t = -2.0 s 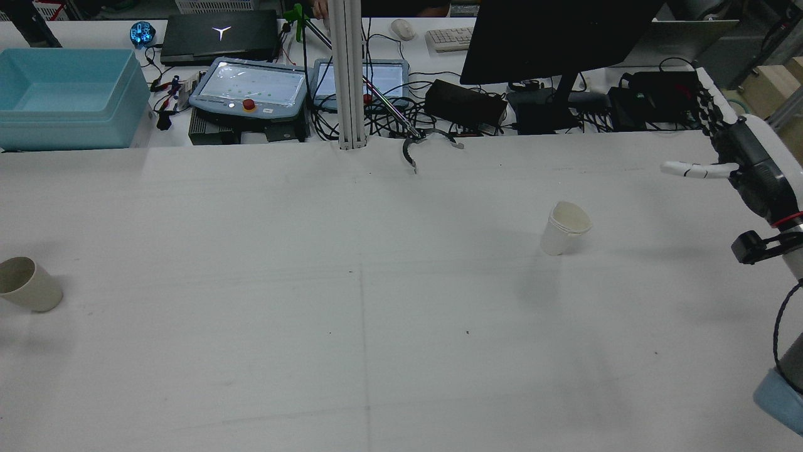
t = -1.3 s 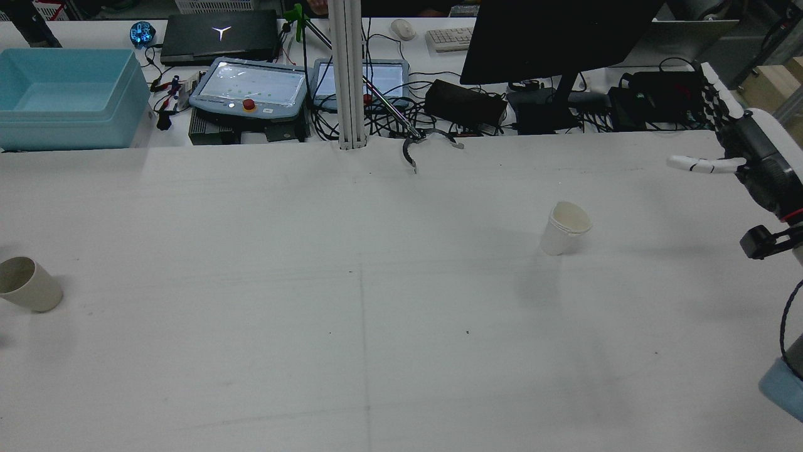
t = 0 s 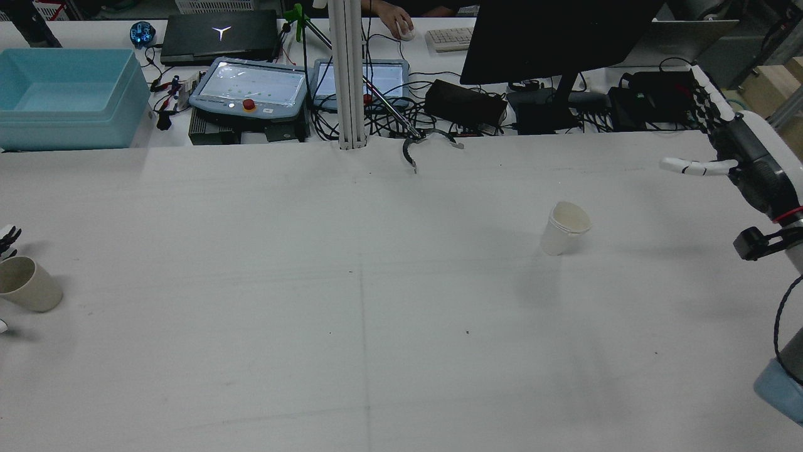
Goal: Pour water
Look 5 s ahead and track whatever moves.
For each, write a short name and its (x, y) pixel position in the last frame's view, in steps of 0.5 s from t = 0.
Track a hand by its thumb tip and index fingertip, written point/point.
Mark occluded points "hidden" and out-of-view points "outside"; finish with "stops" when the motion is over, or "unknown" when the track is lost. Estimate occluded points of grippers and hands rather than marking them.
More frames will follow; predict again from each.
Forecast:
beige paper cup: (28, 284) (28, 284) (30, 285) (30, 285) (29, 287) (24, 286) (20, 283) (16, 279) (9, 273) (7, 269) (5, 268)
left robot hand: (6, 329)/(14, 226) (25, 328)/(25, 220) (38, 331)/(45, 223) (46, 325)/(53, 227) (46, 325)/(66, 246) (44, 325)/(64, 252) (43, 318)/(53, 258) (42, 311)/(42, 264) (32, 307)/(34, 259) (30, 303)/(27, 252) (27, 302)/(22, 249)
right robot hand: (660, 162)/(694, 67) (660, 163)/(693, 67) (660, 167)/(693, 71) (660, 168)/(691, 74) (660, 169)/(692, 74) (661, 168)/(693, 74) (662, 170)/(693, 74) (662, 172)/(693, 74) (657, 165)/(688, 68) (655, 161)/(686, 66) (636, 176)/(662, 88)

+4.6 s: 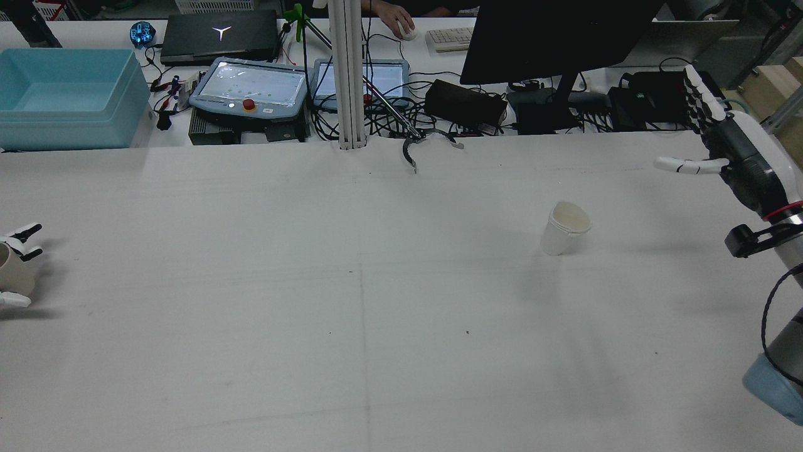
left robot hand: (30, 303)/(25, 250) (26, 301)/(21, 249) (22, 300)/(17, 249) (19, 302)/(13, 251) (16, 304)/(10, 253) (14, 305)/(9, 254) (13, 306)/(8, 255) (12, 306)/(7, 255) (12, 307)/(7, 256) stops
right robot hand: (655, 161)/(686, 65) (630, 180)/(655, 95) (599, 202)/(616, 126) (563, 224)/(574, 153) (572, 220)/(584, 151) (588, 207)/(607, 137) (576, 214)/(600, 138) (570, 226)/(592, 151) (560, 231)/(580, 160) (555, 235)/(572, 166) (552, 236)/(568, 169)

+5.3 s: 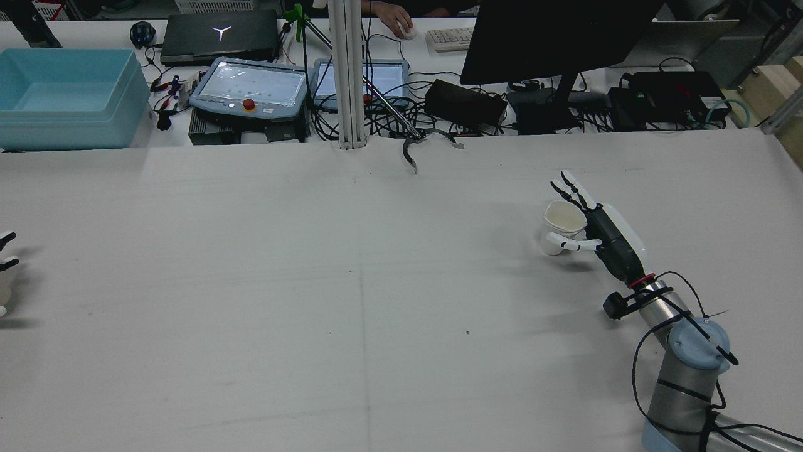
beige paper cup: (0, 281) (0, 282) (0, 282) (52, 274) (109, 265) (197, 260) (285, 261) (316, 263) (332, 269) (348, 276) (351, 275)
white paper cup: (561, 226) (559, 226) (558, 227) (556, 217) (553, 206) (549, 196) (544, 187) (509, 172) (474, 202) (438, 233) (437, 222)
left robot hand: (5, 311)/(0, 261) (5, 312)/(0, 261) (5, 313)/(0, 261) (66, 308)/(63, 256) (131, 302)/(131, 250) (224, 298)/(225, 247) (310, 291)/(313, 255) (340, 293)/(344, 257) (356, 300)/(360, 263) (371, 306)/(377, 270) (374, 305)/(380, 268)
right robot hand: (548, 235)/(562, 171) (542, 238)/(555, 177) (547, 240)/(537, 199) (541, 228)/(530, 192) (535, 216)/(523, 183) (529, 205)/(516, 170) (523, 201)/(509, 160) (490, 200)/(469, 141) (461, 230)/(430, 168) (431, 259)/(390, 196) (427, 251)/(387, 183)

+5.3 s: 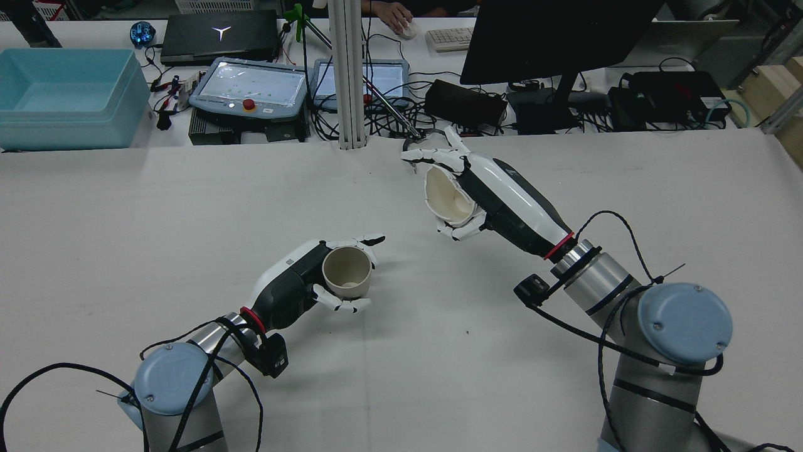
beige paper cup: (348, 271) (234, 241) (89, 256) (13, 276) hidden hidden hidden hidden hidden hidden hidden
white paper cup: (452, 197) (522, 159) (550, 160) (573, 169) (578, 175) (576, 176) (576, 176) (581, 183) (580, 189) (562, 211) (538, 238)
left robot hand: (370, 301)/(375, 264) (262, 268)/(264, 233) (121, 279)/(121, 244) (39, 297)/(35, 261) outside outside outside outside outside outside outside
right robot hand: (438, 227)/(403, 156) (503, 183)/(485, 118) (531, 178)/(517, 116) (555, 181)/(541, 127) (559, 187)/(546, 134) (558, 189)/(544, 135) (558, 189)/(544, 135) (563, 197)/(550, 145) (568, 198)/(561, 140) (566, 198)/(571, 126) (560, 197)/(578, 114)

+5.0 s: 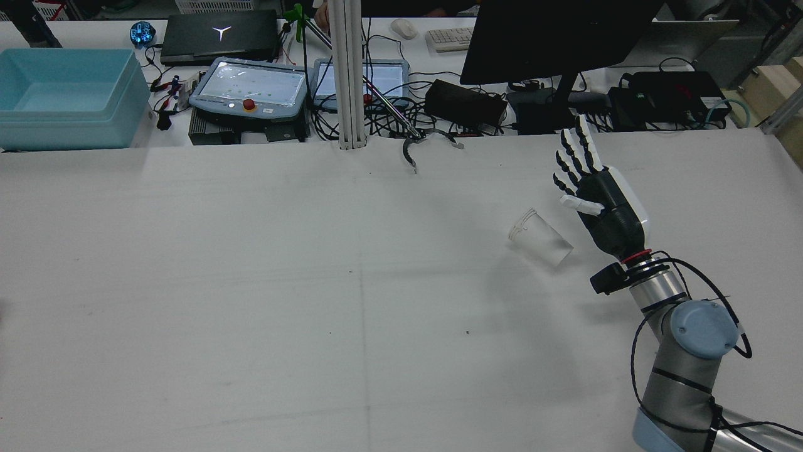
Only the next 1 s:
white paper cup: (541, 239) (515, 230) (510, 231)
right robot hand: (561, 198)/(578, 116) (554, 187)/(577, 104) (544, 173)/(575, 87)

